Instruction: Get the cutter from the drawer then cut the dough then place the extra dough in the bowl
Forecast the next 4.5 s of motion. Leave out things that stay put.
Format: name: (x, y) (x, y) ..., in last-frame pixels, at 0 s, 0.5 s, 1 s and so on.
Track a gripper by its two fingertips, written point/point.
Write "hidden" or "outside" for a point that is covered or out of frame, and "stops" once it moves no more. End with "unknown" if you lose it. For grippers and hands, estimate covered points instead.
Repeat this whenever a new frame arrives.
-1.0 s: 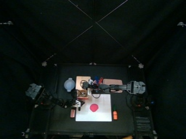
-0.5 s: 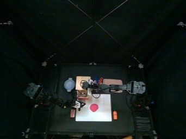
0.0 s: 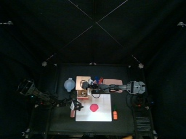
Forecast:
round metal cutter: (84, 94) (84, 94) hidden hidden hidden hidden hidden hidden hidden (95, 99)
left gripper: (83, 107)/(83, 106) (79, 102)/(79, 96) (77, 100)/(78, 92) (78, 99)/(78, 91) (78, 98)/(78, 91) (78, 98)/(78, 91) stops
right gripper: (86, 88)/(86, 86) (85, 89)/(85, 88) (84, 91)/(84, 89) (83, 93)/(83, 91) (83, 95)/(83, 93) (83, 95)/(83, 93) (83, 95)/(83, 94) (83, 94)/(83, 93) (86, 95)/(86, 94) (95, 99)/(94, 98)

